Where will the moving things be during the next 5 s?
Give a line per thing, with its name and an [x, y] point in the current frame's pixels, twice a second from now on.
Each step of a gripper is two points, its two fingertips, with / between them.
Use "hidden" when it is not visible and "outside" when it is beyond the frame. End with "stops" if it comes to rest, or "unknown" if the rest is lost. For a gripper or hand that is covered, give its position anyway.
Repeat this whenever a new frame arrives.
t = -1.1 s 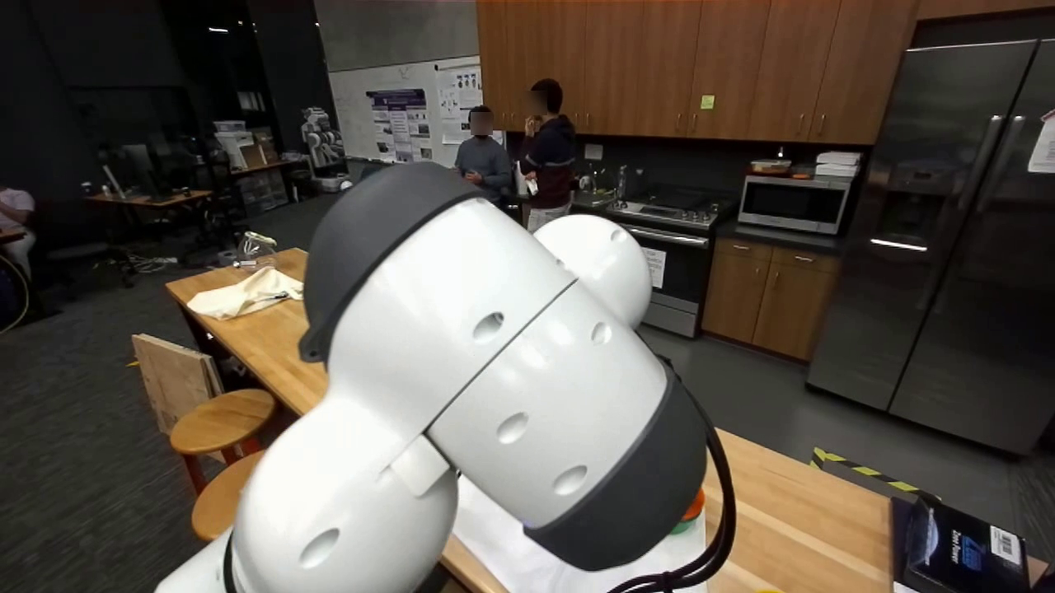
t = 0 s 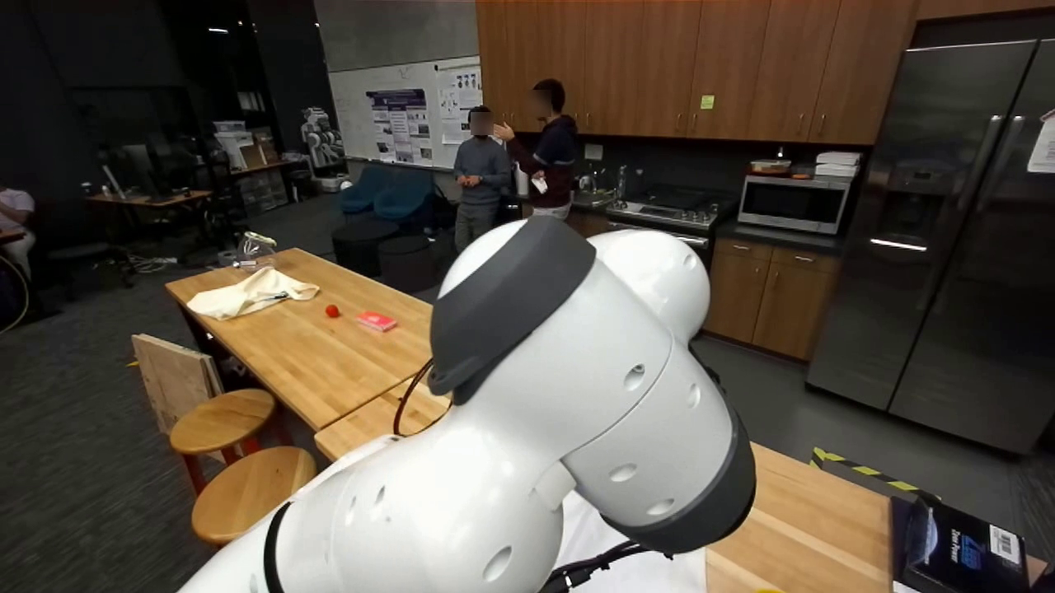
gripper: [516, 437]/[524, 438] [535, 432]/[543, 434] [533, 437]/[541, 439] [535, 441]/[543, 442] [547, 438]/[555, 440] [541, 433]/[549, 434] [534, 430]/[553, 433] [536, 431]/[569, 432] [595, 427]/[644, 413] [628, 466]/[689, 442] [610, 480]/[673, 453]

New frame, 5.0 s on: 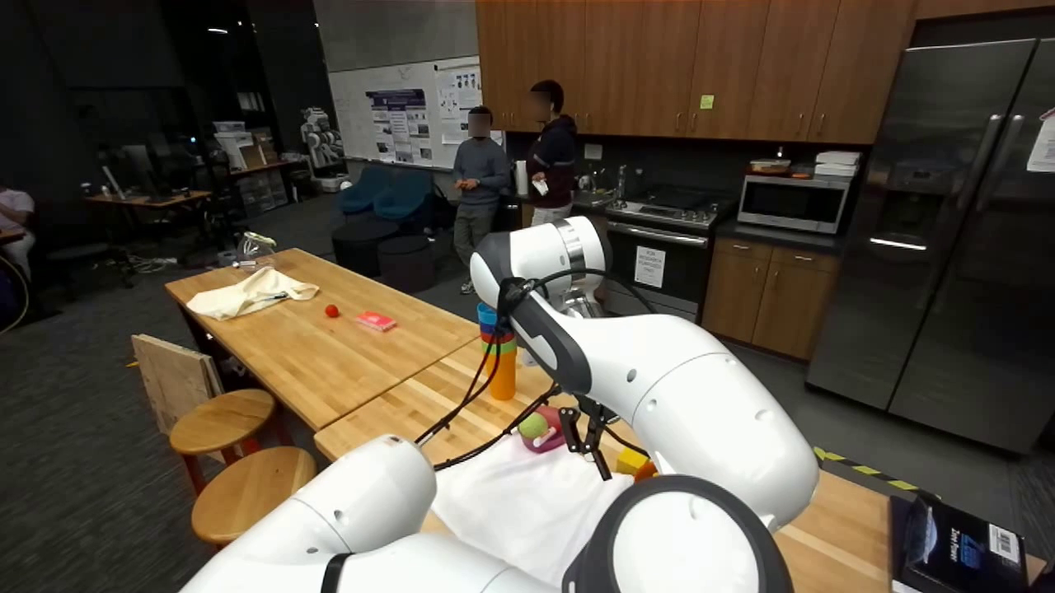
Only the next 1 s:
gripper: [610, 480]/[673, 453] [578, 481]/[640, 473] [583, 460]/[629, 458]

